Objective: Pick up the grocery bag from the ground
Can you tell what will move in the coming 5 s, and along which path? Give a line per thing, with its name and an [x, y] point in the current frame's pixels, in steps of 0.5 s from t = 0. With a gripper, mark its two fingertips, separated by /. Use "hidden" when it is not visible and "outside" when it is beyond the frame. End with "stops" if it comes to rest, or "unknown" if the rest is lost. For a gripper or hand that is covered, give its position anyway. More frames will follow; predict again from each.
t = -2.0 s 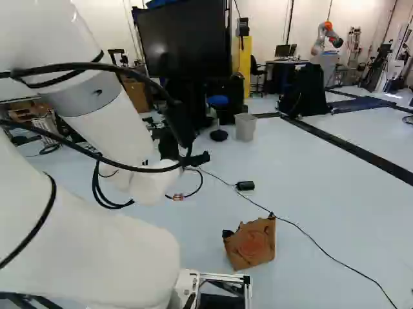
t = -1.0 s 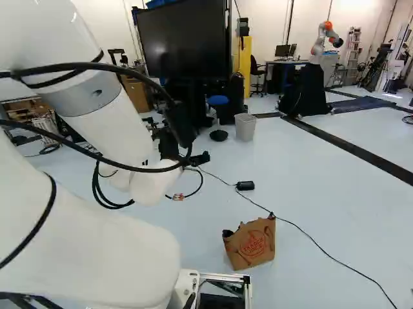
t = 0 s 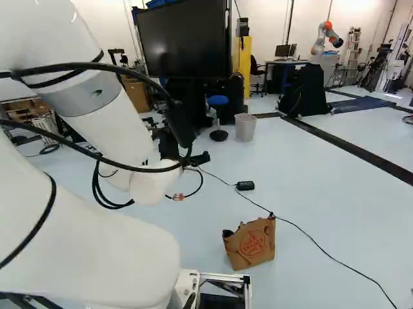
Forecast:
robot's right gripper: [178, 152]/[207, 153] [178, 152]/[207, 153] [178, 152]/[207, 153] [178, 152]/[207, 153] [191, 151]/[219, 154] [203, 153]/[229, 158] [211, 156]/[235, 163] [215, 161]/[238, 170] [218, 167]/[240, 178] [222, 173]/[243, 186] [228, 181]/[247, 198]

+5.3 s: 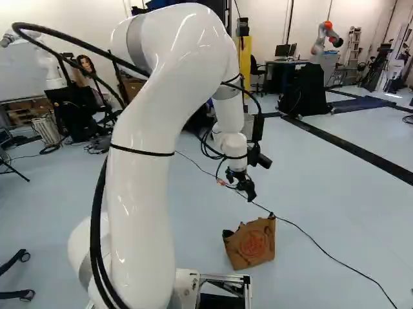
robot's right gripper: [234, 184]/[251, 202] [244, 191]/[260, 211] [253, 197]/[268, 219] [254, 200]/[269, 221] [253, 203]/[268, 223] [252, 207]/[267, 227] [252, 211]/[266, 231] [251, 215]/[265, 235] [251, 219]/[264, 239] [250, 222]/[263, 242] [250, 226]/[262, 246]

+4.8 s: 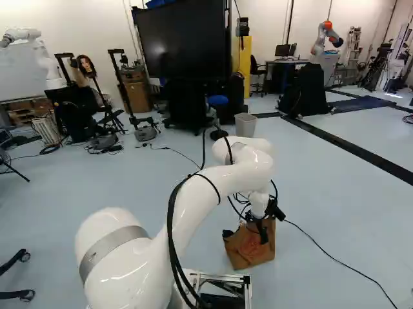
brown paper grocery bag: [251, 243] [251, 243] [250, 243] [249, 243] [247, 242] [245, 242] [242, 242] [241, 243] [240, 243] [240, 241] [240, 239]
robot's right gripper: [250, 225]/[263, 245] [251, 232]/[259, 244] [255, 237]/[255, 237] [253, 236]/[254, 237] [252, 235]/[252, 236] [250, 235]/[250, 235] [248, 235]/[248, 235] [246, 236]/[247, 237] [247, 237]/[247, 238] [248, 235]/[248, 236] [248, 231]/[249, 231]

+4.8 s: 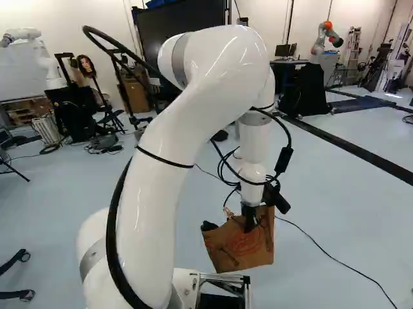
brown paper grocery bag: [240, 241] [240, 237] [241, 233] [241, 230] [241, 227] [241, 222] [238, 212] [230, 194] [218, 181] [206, 171] [198, 166]
robot's right gripper: [248, 232]/[249, 233] [249, 228]/[249, 229] [250, 225]/[250, 225] [251, 221]/[251, 222] [251, 218]/[252, 219] [250, 213]/[250, 214] [246, 202]/[247, 202] [235, 184]/[236, 184] [219, 167]/[219, 167] [204, 157]/[205, 157] [195, 152]/[196, 153]

